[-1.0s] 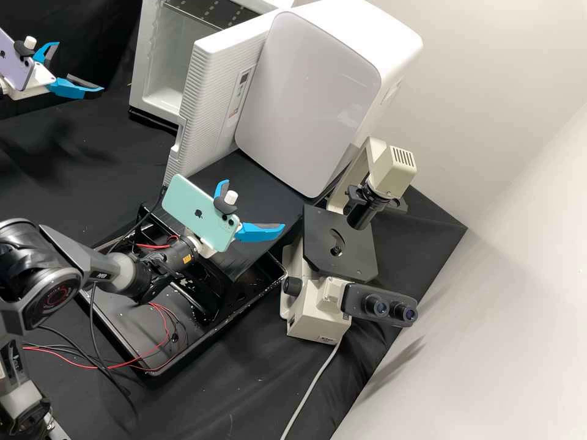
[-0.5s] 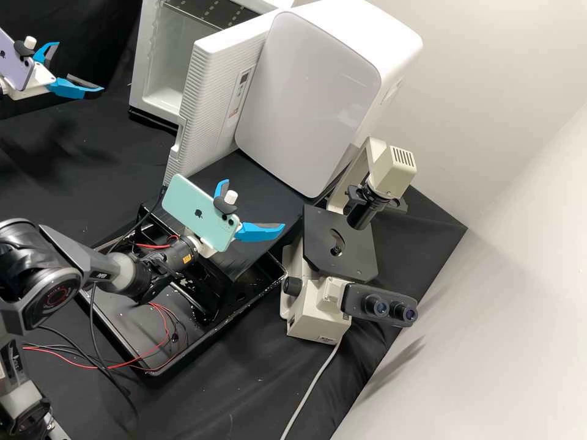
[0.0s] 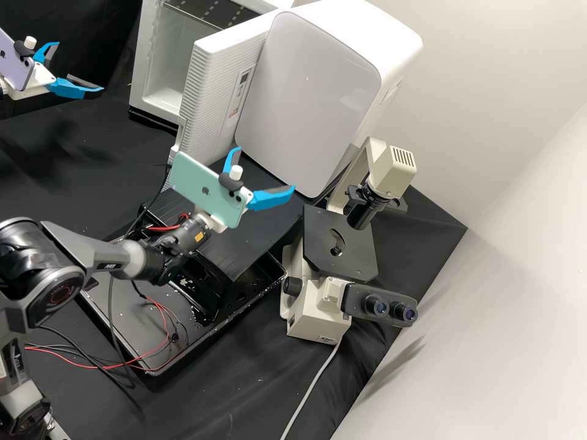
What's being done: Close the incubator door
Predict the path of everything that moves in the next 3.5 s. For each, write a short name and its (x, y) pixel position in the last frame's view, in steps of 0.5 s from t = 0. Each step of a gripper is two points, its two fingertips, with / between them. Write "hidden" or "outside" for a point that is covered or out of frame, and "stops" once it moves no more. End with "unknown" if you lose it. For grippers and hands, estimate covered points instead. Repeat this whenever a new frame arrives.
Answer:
white ribbed incubator door: (222, 94) (222, 94) (222, 94) (221, 94) (212, 90) (194, 78) (191, 69) (193, 68)
right gripper: (241, 148)/(294, 186) (249, 107)/(295, 130) (251, 93)/(285, 110) (253, 80)/(274, 89) (239, 65)/(250, 69) (200, 37)/(208, 39) (192, 24)/(198, 23) (194, 32)/(200, 32)

